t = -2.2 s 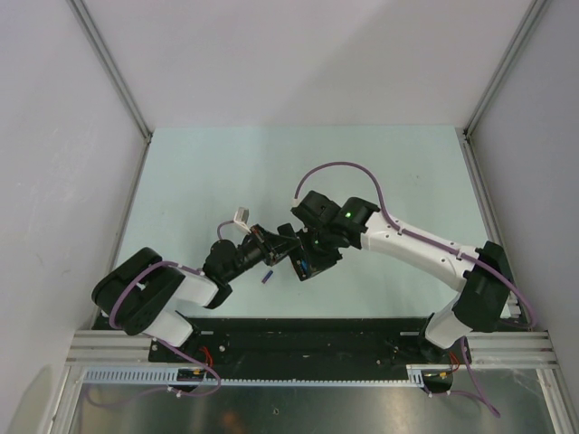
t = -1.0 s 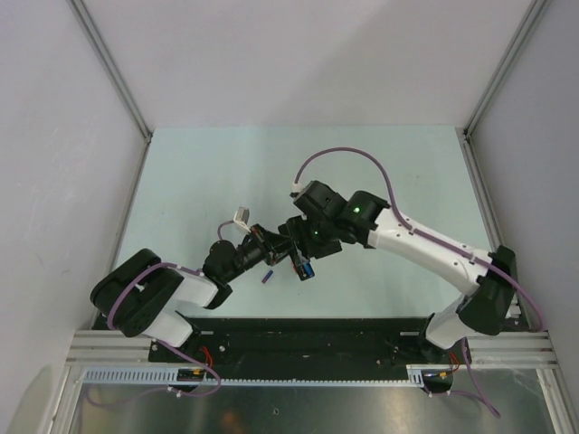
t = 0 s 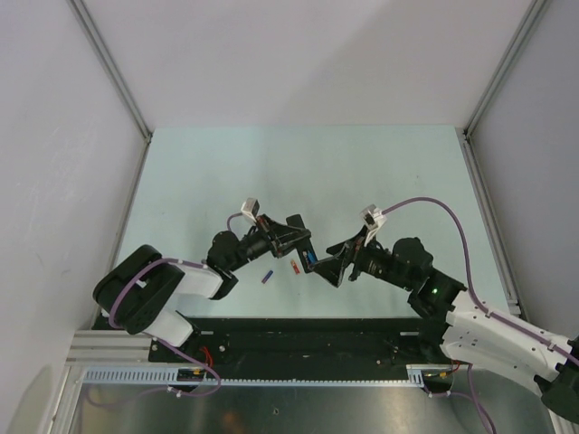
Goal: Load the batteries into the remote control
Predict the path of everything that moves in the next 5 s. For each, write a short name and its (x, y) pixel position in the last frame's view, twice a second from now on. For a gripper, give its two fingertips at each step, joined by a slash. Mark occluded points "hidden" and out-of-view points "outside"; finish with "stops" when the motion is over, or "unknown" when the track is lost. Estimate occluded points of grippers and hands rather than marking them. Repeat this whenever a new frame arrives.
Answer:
black remote control: (302, 243) (303, 243) (301, 242) (301, 242) (301, 242) (301, 241) (303, 244) (308, 249) (308, 252) stops
blue battery: (312, 259) (312, 259) (311, 258) (311, 258) (311, 257) (310, 256) (312, 259) (315, 267) (315, 270) stops
robot's left gripper: (309, 232)/(309, 230) (310, 232)/(309, 230) (309, 231)/(309, 229) (310, 231)/(309, 230) (310, 231)/(309, 229) (309, 230)/(309, 229) (311, 231)/(311, 230) (315, 238)/(315, 237) stops
robot's right gripper: (310, 264)/(326, 250) (314, 269)/(325, 254) (312, 266)/(321, 254) (312, 265)/(319, 254) (310, 264)/(316, 256) (310, 264)/(314, 257) (309, 264)/(312, 259) (308, 253)/(310, 251) (308, 257)/(311, 256) (307, 265)/(309, 265) (312, 248)/(320, 246)

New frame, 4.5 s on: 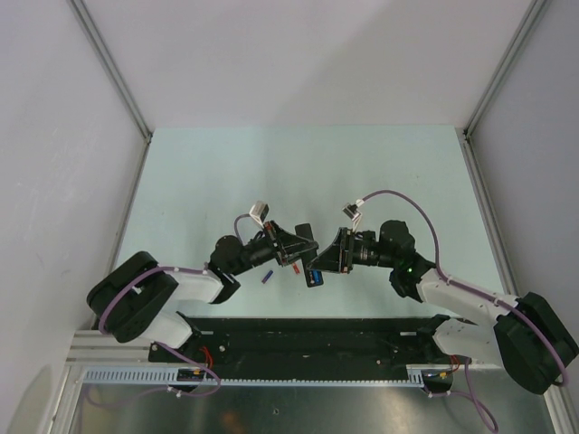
black remote control: (309, 255) (307, 255) (296, 267) (292, 269) (291, 269) (291, 270) (291, 271) (291, 271) (291, 271) (291, 271) (297, 258)
blue battery: (315, 274) (313, 272) (302, 283) (299, 286) (299, 286) (298, 286) (298, 287) (298, 288) (298, 288) (298, 288) (306, 274)
robot's left gripper: (318, 244)/(317, 243) (315, 243)/(315, 242) (303, 255)/(303, 254) (298, 258)/(298, 257) (298, 258)/(298, 257) (298, 259)/(298, 258) (298, 260)/(298, 259) (298, 260)/(298, 259) (298, 260)/(298, 259) (298, 260)/(298, 259) (304, 248)/(304, 247)
robot's right gripper: (306, 266)/(309, 265) (318, 237)/(329, 233) (354, 244)/(381, 248) (358, 246)/(383, 246) (361, 245)/(378, 245) (360, 239)/(376, 239) (359, 240)/(376, 240) (358, 242)/(375, 241) (360, 243)/(372, 242) (361, 243)/(372, 243) (358, 251)/(370, 250)

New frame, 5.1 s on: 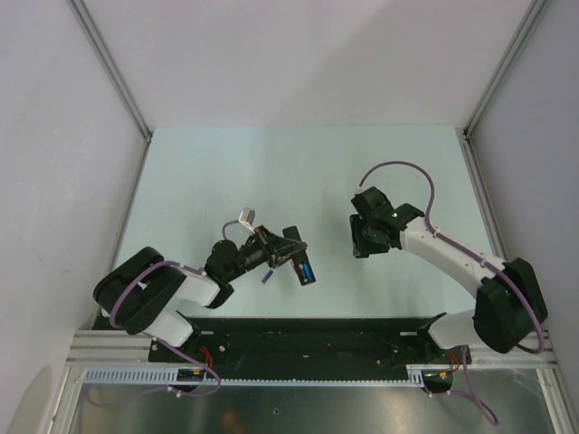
black remote control: (299, 256) (306, 246) stops
blue battery: (308, 271) (316, 261) (319, 262) hidden hidden hidden hidden hidden hidden hidden hidden
black battery cover: (361, 250) (352, 254) (336, 275) (326, 269) (321, 268) stops
robot's left gripper: (305, 244)/(305, 243) (311, 235)/(311, 234) (316, 236)/(317, 235) (313, 241)/(313, 240) stops
robot's right gripper: (356, 253)/(368, 252) (348, 259)/(360, 256) (333, 282)/(344, 276) (323, 276)/(335, 271) (318, 273)/(329, 268) stops

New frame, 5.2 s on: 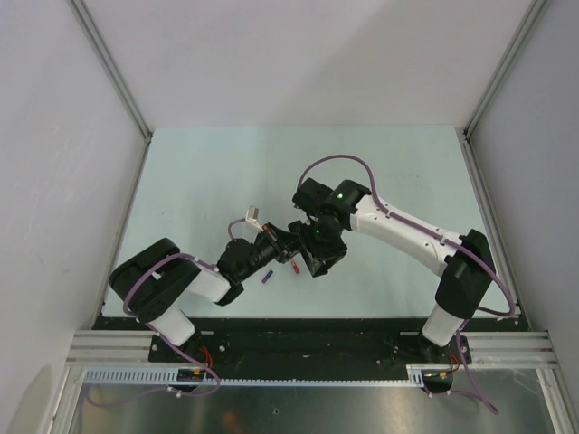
robot's right gripper: (314, 272)/(326, 268) (315, 272)/(327, 268) (318, 275)/(330, 271) (315, 273)/(327, 269) (315, 273)/(326, 269) (315, 273)/(326, 269) (316, 272)/(327, 268) (322, 270)/(322, 270) (320, 270)/(320, 270) (314, 268)/(315, 267) (311, 266)/(312, 266)

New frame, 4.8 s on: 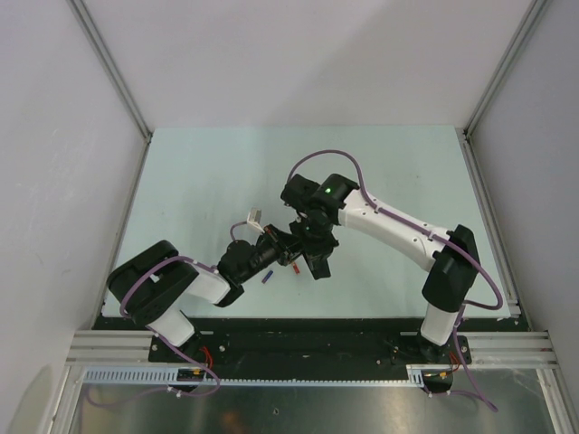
black remote control: (309, 250) (307, 250) (300, 251) (287, 260) (285, 258) (285, 258) (285, 259) (285, 259) (287, 262) stops
blue battery: hidden (319, 265) (311, 266) (299, 275) (297, 273) (297, 273) (297, 274) (298, 274) (298, 277) stops
black battery cover: (320, 269) (335, 272) stops
robot's left gripper: (314, 240)/(314, 239) (314, 239)/(315, 238) (305, 239)/(306, 238) (291, 248)/(291, 247) (289, 245)/(289, 244) (289, 245)/(289, 244) (289, 246)/(289, 245) (289, 246)/(290, 245) (291, 249)/(291, 249) stops
robot's right gripper: (313, 267)/(314, 267) (308, 263)/(309, 263) (339, 250)/(349, 250) (325, 250)/(345, 257) (326, 264)/(344, 272) (320, 273)/(338, 281) (324, 273)/(340, 281) (330, 277)/(340, 281) (334, 276)/(351, 275) (332, 273)/(349, 275) (332, 274)/(345, 276)

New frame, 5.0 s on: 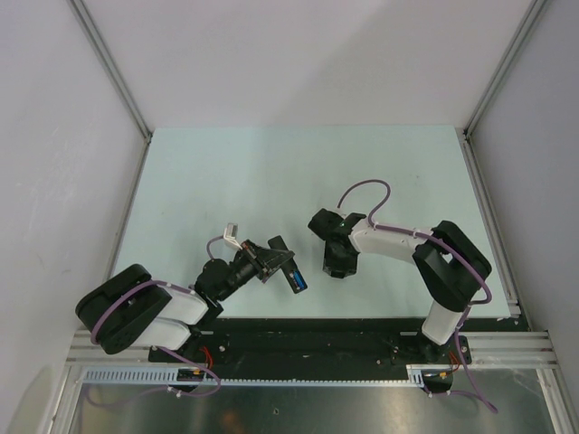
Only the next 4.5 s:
black remote control: (288, 264) (288, 264) (292, 261) (302, 251) (309, 249) stops
blue battery: (299, 279) (299, 279) (302, 276) (313, 266) hidden hidden hidden hidden hidden hidden
black battery cover: (338, 269) (339, 270) (341, 271) (344, 274) (340, 276) (332, 273) (329, 270) stops
robot's left gripper: (292, 252)/(293, 251) (292, 252)/(293, 251) (292, 254)/(293, 253) (304, 242)/(305, 241) (318, 238)/(318, 237) stops
robot's right gripper: (332, 274)/(345, 276) (334, 275)/(345, 276) (347, 283)/(359, 281) (346, 279)/(358, 275) (338, 284)/(349, 278) (329, 279)/(341, 273) (326, 277)/(338, 272) stops

